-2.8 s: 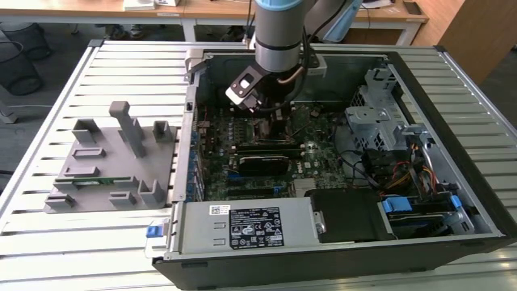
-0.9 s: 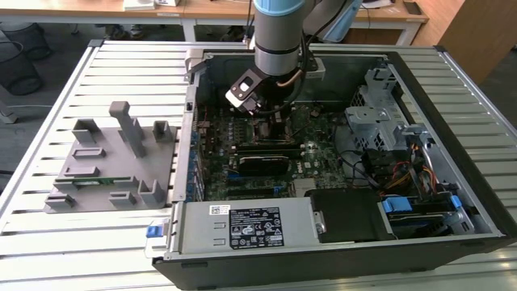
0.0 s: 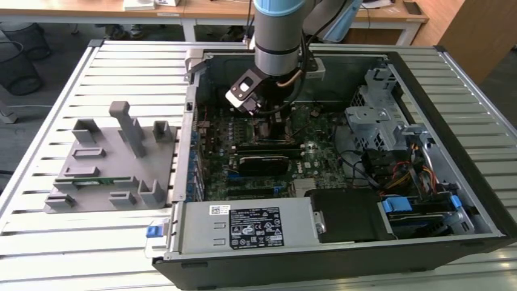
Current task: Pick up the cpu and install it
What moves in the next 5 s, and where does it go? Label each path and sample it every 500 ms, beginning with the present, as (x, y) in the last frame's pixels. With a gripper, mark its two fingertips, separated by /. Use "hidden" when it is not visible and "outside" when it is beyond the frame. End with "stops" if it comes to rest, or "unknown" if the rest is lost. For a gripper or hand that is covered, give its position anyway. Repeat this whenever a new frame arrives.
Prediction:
gripper: (272, 141)/(269, 126) (272, 141)/(269, 125) (272, 141)/(269, 124) (272, 140)/(269, 124) (272, 141)/(269, 124) (272, 141)/(269, 125) (272, 139)/(269, 123) (272, 137)/(270, 124) (271, 133)/(270, 126) (271, 129)/(271, 128) (271, 127)/(271, 127)

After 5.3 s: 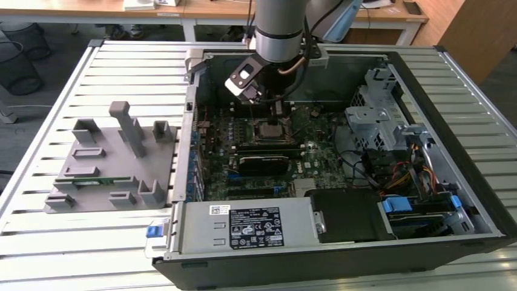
gripper: (271, 126)/(271, 126) (272, 125)/(272, 125) (272, 123)/(272, 122) (272, 119)/(272, 119) (273, 115)/(273, 115) (273, 111)/(273, 111) (274, 116)/(274, 116) (277, 117)/(277, 117) (285, 117)/(285, 117) (291, 117)/(291, 117) (295, 116)/(295, 116)

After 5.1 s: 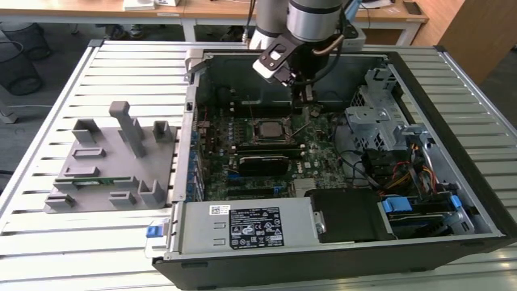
gripper: (295, 116)/(295, 115) (298, 115)/(298, 114) (301, 114)/(301, 114) (303, 114)/(303, 114) (305, 113)/(305, 113) (307, 112)/(307, 112) (309, 112)/(309, 112) (311, 112)/(311, 112) (314, 113)/(314, 113) (313, 115)/(313, 115) (312, 117)/(312, 117)

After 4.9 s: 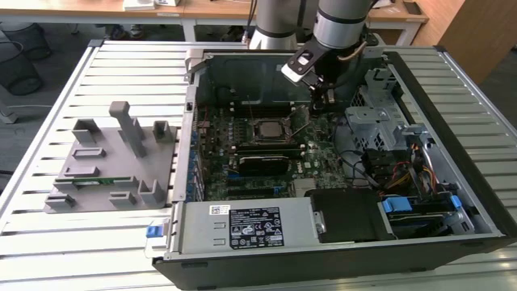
gripper: (312, 117)/(312, 116) (312, 117)/(312, 117) (310, 117)/(310, 117) (309, 118)/(309, 117) (308, 118)/(308, 117) (307, 118)/(307, 118) (306, 118)/(306, 118) (305, 118)/(305, 118) stops

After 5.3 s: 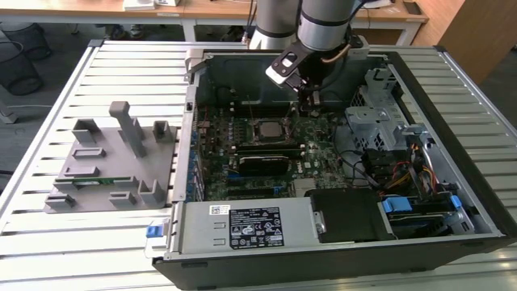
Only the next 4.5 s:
metal CPU socket bracket: (292, 124) (291, 122) (289, 121) (288, 121) (287, 120) (285, 120) (275, 127) (271, 129) stops
gripper: (300, 118)/(300, 118) (299, 118)/(299, 118) (298, 118)/(298, 118) (297, 118)/(297, 118) (296, 118)/(296, 118) (294, 119)/(294, 118) (292, 119)/(292, 119) (288, 119)/(288, 119) (282, 121)/(282, 120) (276, 122)/(276, 121)

